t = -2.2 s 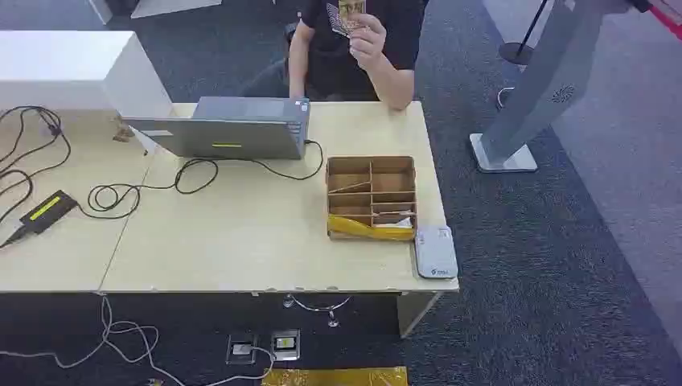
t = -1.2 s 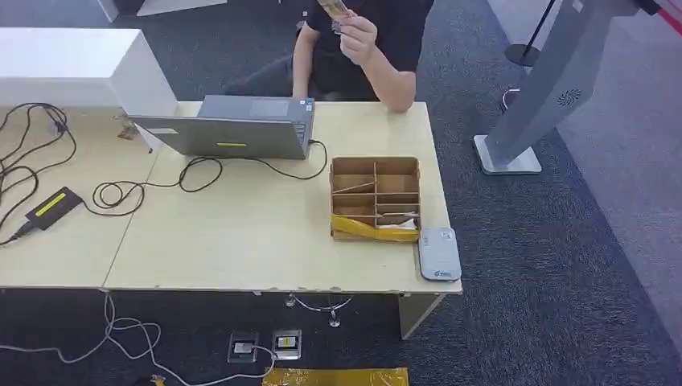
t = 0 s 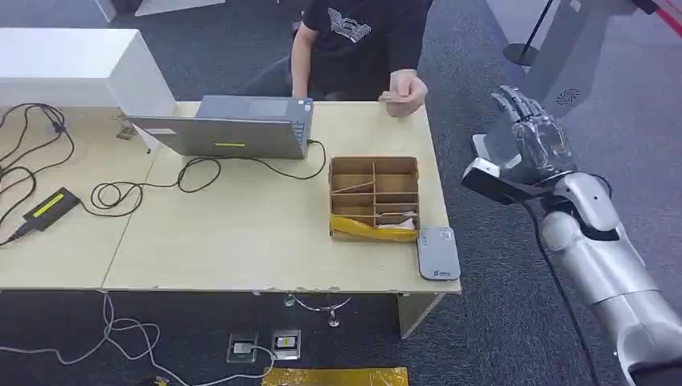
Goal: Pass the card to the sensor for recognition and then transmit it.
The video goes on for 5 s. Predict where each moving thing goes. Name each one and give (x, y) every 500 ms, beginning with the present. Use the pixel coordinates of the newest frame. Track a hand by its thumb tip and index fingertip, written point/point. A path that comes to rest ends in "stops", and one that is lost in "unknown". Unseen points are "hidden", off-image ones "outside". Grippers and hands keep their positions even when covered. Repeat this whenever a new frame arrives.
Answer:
gold printed card: (394, 98) (440, 141) (459, 151) (467, 164) (480, 192) (486, 219) (477, 236) (468, 247) (461, 256) (459, 254) (466, 211)
right robot hand: (493, 148)/(492, 95) (479, 147)/(469, 99) (468, 149)/(460, 122) (473, 167)/(469, 154) (486, 196)/(484, 184) (494, 222)/(491, 211) (485, 237)/(482, 227) (475, 249)/(471, 239) (467, 259)/(462, 248) (465, 257)/(459, 245) (473, 215)/(467, 202)
human hand on the right: (393, 94)/(385, 99) (435, 136)/(440, 140) (452, 148)/(458, 155) (426, 107)/(427, 114) (383, 44)/(381, 45) (355, 3)/(349, 0) stops

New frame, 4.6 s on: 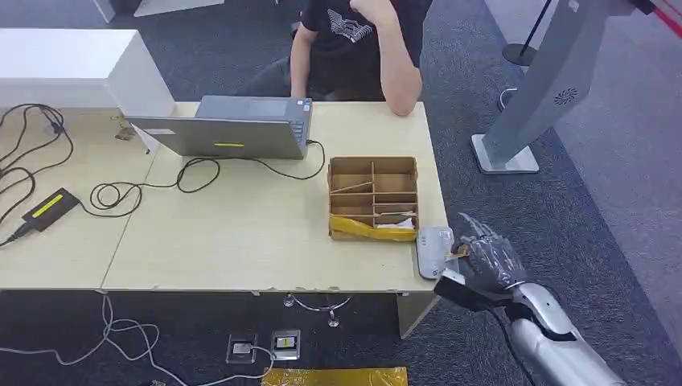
gold printed card: (459, 253) (468, 201) (469, 159) (441, 157) (425, 150) (393, 120) (361, 65) (359, 88) (357, 111) hidden hidden
right robot hand: (465, 256)/(459, 244) (475, 204)/(469, 192) (476, 163)/(470, 150) (446, 161)/(437, 148) (438, 160)/(428, 139) (439, 168)/(427, 119) (439, 195)/(436, 146) (430, 213)/(430, 161) (421, 230)/(425, 175) (414, 237)/(421, 183) (402, 235)/(410, 186)
human hand on the right: (357, 7)/(351, 2) (359, 5)/(352, 1) (370, 27)/(367, 28) (413, 126)/(420, 146) (414, 144)/(413, 164) (394, 106)/(397, 125) (367, 51)/(358, 58) (354, 78)/(346, 86) (341, 104)/(334, 114) (334, 117)/(328, 125) (332, 120)/(326, 128)

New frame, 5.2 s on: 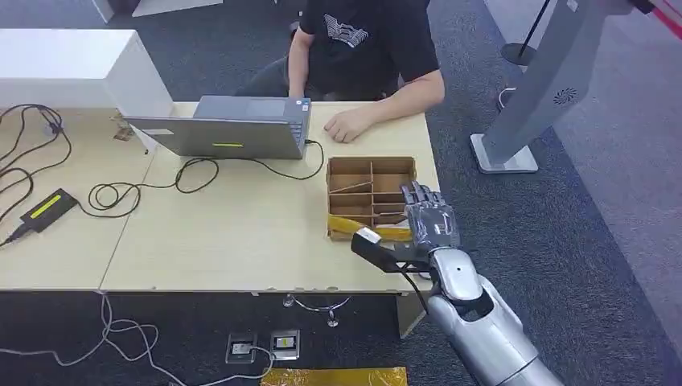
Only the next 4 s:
thin pale card: (394, 214) (394, 214) (394, 214) (394, 214) (394, 215) (394, 218) (396, 217) (411, 160) (412, 140)
right robot hand: (395, 235)/(403, 187) (387, 225)/(393, 177) (387, 225)/(393, 183) (384, 225)/(390, 187) (381, 224)/(387, 194) (386, 223)/(391, 208) (388, 221)/(393, 209) (413, 163)/(409, 151) (419, 142)/(414, 131)
human hand on the right: (331, 122)/(325, 129) (331, 122)/(325, 129) (331, 122)/(325, 129) (331, 122)/(325, 129) (331, 122)/(325, 129) (331, 122)/(325, 129) (331, 122)/(325, 129) (331, 121)/(326, 128) (361, 100)/(372, 115)

